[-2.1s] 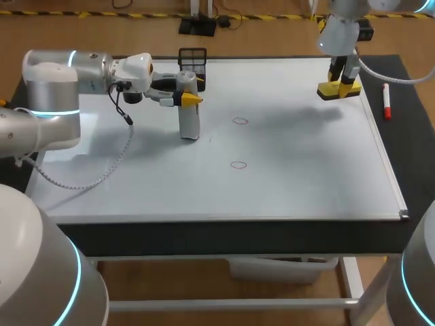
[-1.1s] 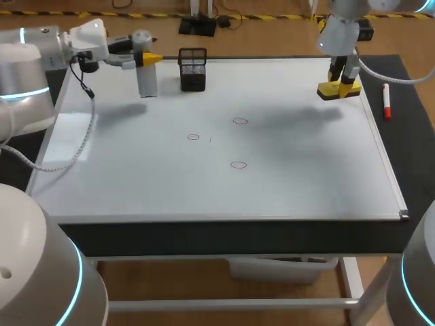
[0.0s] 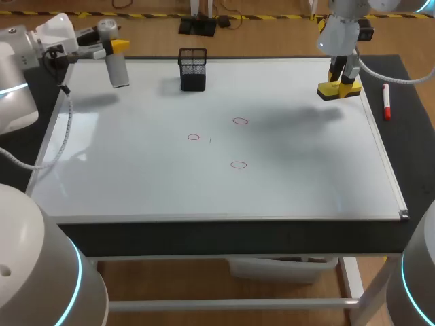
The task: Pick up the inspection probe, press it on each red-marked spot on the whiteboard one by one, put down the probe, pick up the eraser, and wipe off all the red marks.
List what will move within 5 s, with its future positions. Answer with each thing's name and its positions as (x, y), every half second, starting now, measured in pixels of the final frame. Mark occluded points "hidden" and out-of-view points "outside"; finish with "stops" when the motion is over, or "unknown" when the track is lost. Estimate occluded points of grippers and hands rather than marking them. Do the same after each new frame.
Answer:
yellow whiteboard eraser: (339, 90) (333, 92) (307, 98) (276, 106) (241, 114) (211, 121) (193, 128) (184, 134) (178, 138) (181, 139) (191, 138)
robot's right gripper: (338, 89) (336, 91) (307, 97) (277, 104) (242, 113) (210, 119) (195, 126) (184, 134) (180, 137) (182, 139) (191, 138)

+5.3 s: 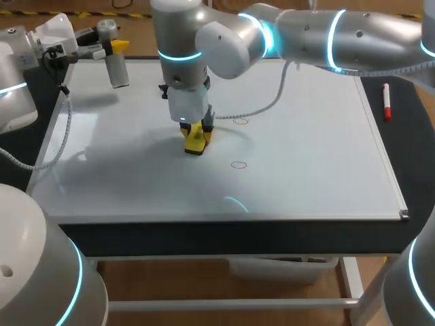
grey inspection probe: (113, 54) (113, 54) (113, 54) (113, 54) (113, 54) (113, 54) (114, 54) (119, 56) (143, 64) (172, 73) (197, 81)
yellow whiteboard eraser: (197, 138) (205, 131) (220, 116) (262, 102) (299, 99) (328, 98) (333, 98) stops
robot's left gripper: (119, 35) (119, 35) (119, 35) (119, 35) (119, 35) (119, 35) (119, 35) (124, 37) (149, 45) (183, 58) (209, 66)
robot's right gripper: (199, 138) (207, 130) (222, 115) (262, 101) (307, 98) (330, 98) stops

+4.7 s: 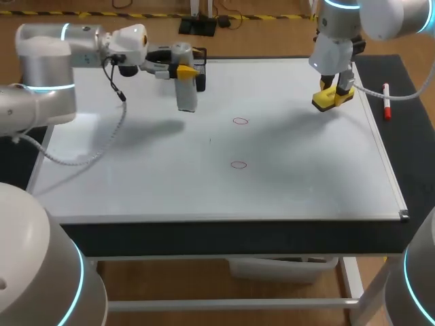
grey inspection probe: (184, 77) (206, 84) (224, 88) (235, 90) (239, 90) (240, 90) (240, 91) (240, 91) (240, 91) (232, 85) (219, 76)
robot's left gripper: (194, 60) (217, 68) (236, 72) (247, 75) (250, 75) (251, 76) (251, 76) (252, 77) (252, 77) (251, 77) (245, 66)

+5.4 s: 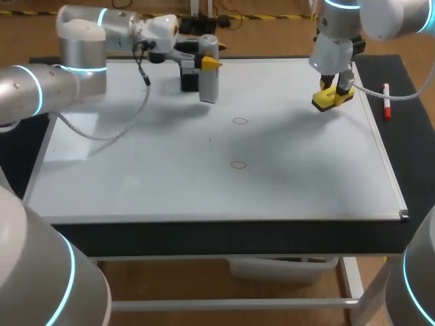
grey inspection probe: (209, 69) (176, 68) (144, 67) (128, 67) stops
yellow whiteboard eraser: (333, 98) (333, 98) (333, 98) (329, 98) (312, 98) (283, 101) (257, 106) (239, 110) (233, 115) (232, 119) (241, 120)
robot's left gripper: (220, 54) (180, 46) (146, 47) (132, 49) stops
robot's right gripper: (333, 97) (333, 97) (333, 97) (332, 97) (315, 97) (286, 100) (258, 105) (240, 110) (233, 114) (235, 119) (243, 120)

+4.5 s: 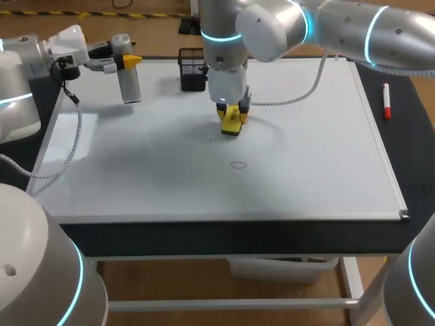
yellow whiteboard eraser: (232, 119) (241, 120) (250, 119) (256, 113) (248, 107) (233, 105) (226, 111) (228, 115) (242, 115) (256, 115) (270, 112)
robot's right gripper: (235, 119) (243, 120) (252, 119) (260, 116) (252, 103) (233, 104) (228, 112) (230, 115) (242, 115) (259, 115) (271, 113)

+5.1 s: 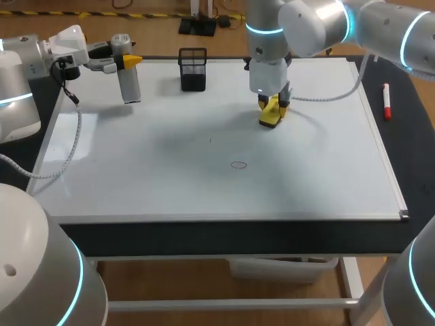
grey inspection probe: (126, 69) (126, 69) (126, 69) (130, 71) (135, 74) (146, 81) (171, 99) (196, 115) (220, 125) (235, 129) (239, 132)
yellow whiteboard eraser: (273, 111) (286, 101) (304, 89) (311, 85) stops
robot's left gripper: (132, 50) (132, 50) (132, 50) (132, 50) (133, 51) (152, 61) (178, 80) (207, 99) (234, 111) (250, 115) (252, 119)
robot's right gripper: (275, 111) (288, 101) (306, 87) (314, 84) stops

